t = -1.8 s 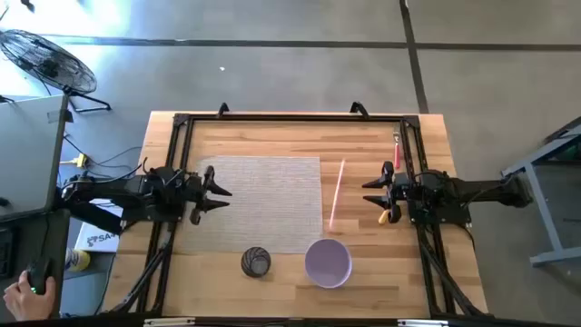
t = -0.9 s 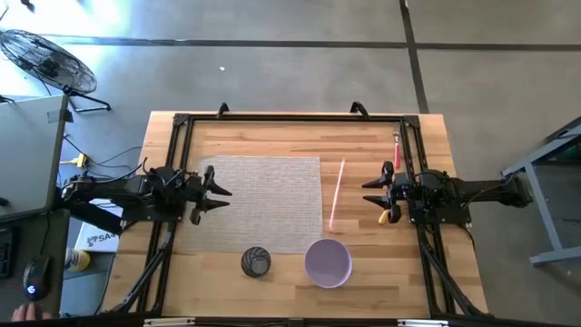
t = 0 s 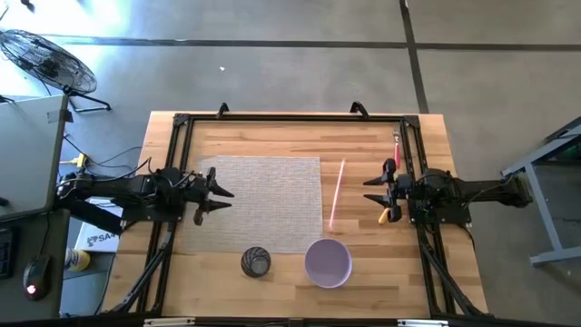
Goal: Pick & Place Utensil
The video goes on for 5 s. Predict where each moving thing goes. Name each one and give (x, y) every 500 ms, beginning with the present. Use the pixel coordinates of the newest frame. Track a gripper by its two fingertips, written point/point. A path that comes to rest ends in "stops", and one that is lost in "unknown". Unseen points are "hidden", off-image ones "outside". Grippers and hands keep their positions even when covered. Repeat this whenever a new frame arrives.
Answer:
purple bowl: (328, 263) (328, 263) (328, 263) (328, 263) (328, 263) (329, 266) (330, 268) (330, 268) (330, 269) (324, 275) (319, 268)
right gripper: (363, 183)/(363, 195) (375, 174)/(379, 185) (350, 190)/(352, 201) (329, 207)/(328, 218) (331, 225)/(329, 237) (335, 236)/(333, 249) (335, 241)/(334, 252) (334, 244)/(333, 253) (333, 247)/(333, 252) (331, 252)/(331, 255) (327, 244)/(326, 248)

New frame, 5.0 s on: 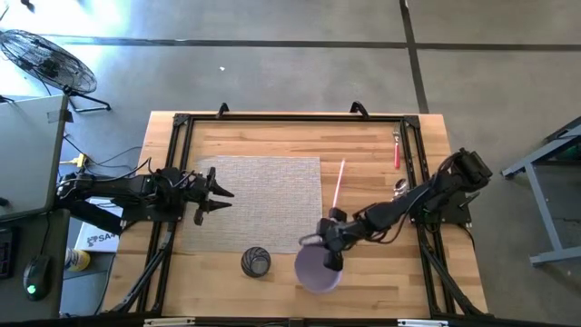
purple bowl: (319, 268) (295, 201) (269, 190) (257, 194) stops
right gripper: (327, 244)/(326, 248) (309, 186)/(307, 189) (282, 175)/(280, 178) (268, 178)/(266, 181) (267, 177)/(263, 183) (282, 173)/(276, 181) (287, 180)/(280, 190) (288, 186)/(282, 197) (289, 194)/(285, 208) (286, 227)/(286, 244) (283, 252)/(285, 273)

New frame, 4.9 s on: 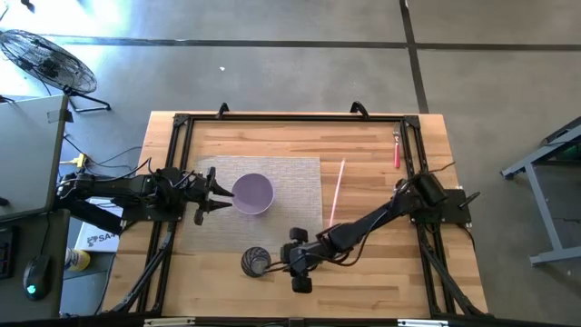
gray drinking glass: (256, 263) (256, 263) (256, 263) (256, 263) (255, 263) (254, 263) (251, 266) (249, 269) (248, 270) (251, 261) (272, 226)
right gripper: (284, 253)/(286, 272) (281, 251)/(281, 274) (277, 250)/(277, 275) (273, 249)/(272, 276) (267, 249)/(267, 277) (261, 250)/(262, 277) (255, 253)/(257, 282) (249, 257)/(252, 284) (245, 259)/(248, 285) (250, 251)/(252, 275) (275, 219)/(270, 240)

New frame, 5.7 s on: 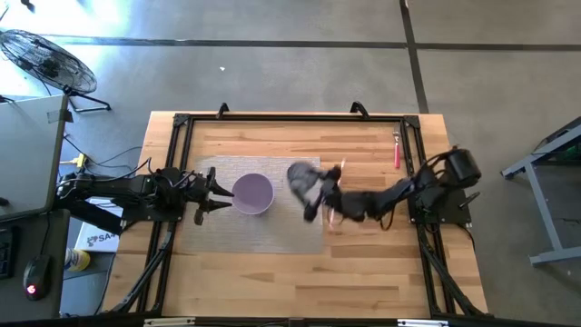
gray drinking glass: (302, 178) (303, 164) (304, 157) stops
pink straw: (337, 194) (337, 194) (337, 194) (337, 194) (337, 194) (337, 194) (337, 194) (337, 194) (340, 194) (348, 195) (351, 197)
right gripper: (310, 173)/(295, 190) (311, 162)/(297, 177) (313, 156)/(298, 170) (315, 158)/(298, 171) (320, 162)/(303, 176) (334, 173)/(322, 185) (342, 181)/(334, 189) (343, 183)/(336, 190) (344, 186)/(340, 190) (348, 186)/(345, 189) (348, 187)/(346, 190)

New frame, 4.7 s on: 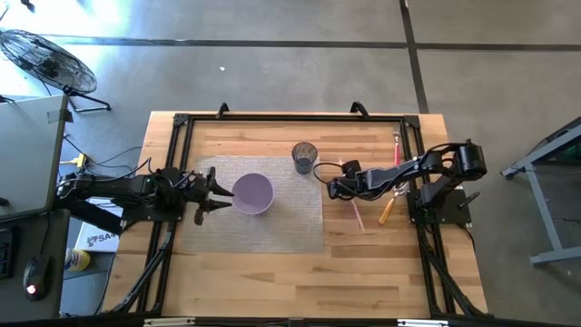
pink straw: (351, 195) (351, 199) (345, 186) (339, 173) (326, 147) (310, 132) (302, 139) (298, 139) (295, 136) stops
right gripper: (350, 186)/(347, 189) (348, 188)/(345, 191) (343, 177)/(340, 180) (339, 166)/(336, 168) (325, 139)/(323, 142) (310, 123)/(307, 126) (303, 129)/(299, 134) (317, 136)/(312, 142) (341, 151)/(336, 158) (365, 175)/(359, 182) (378, 192)/(371, 199)

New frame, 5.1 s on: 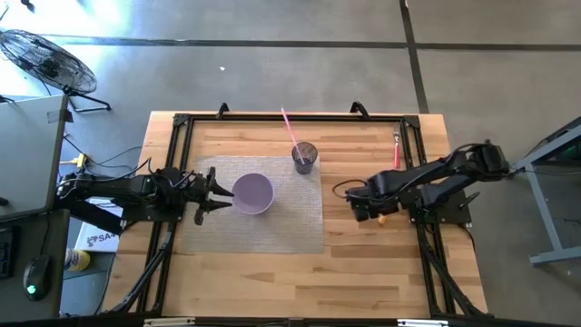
yellow-handled spoon: (392, 202) (392, 202) (392, 202) (392, 202) (392, 202) (390, 202) (384, 201) (378, 201) (375, 201) stops
right gripper: (380, 195)/(372, 202) (382, 197)/(374, 203) (387, 201)/(379, 205) (391, 203)/(383, 206) (392, 204)/(386, 206) (391, 205)/(386, 205) (386, 204)/(381, 205) (381, 204)/(376, 205) (377, 203)/(373, 204) stops

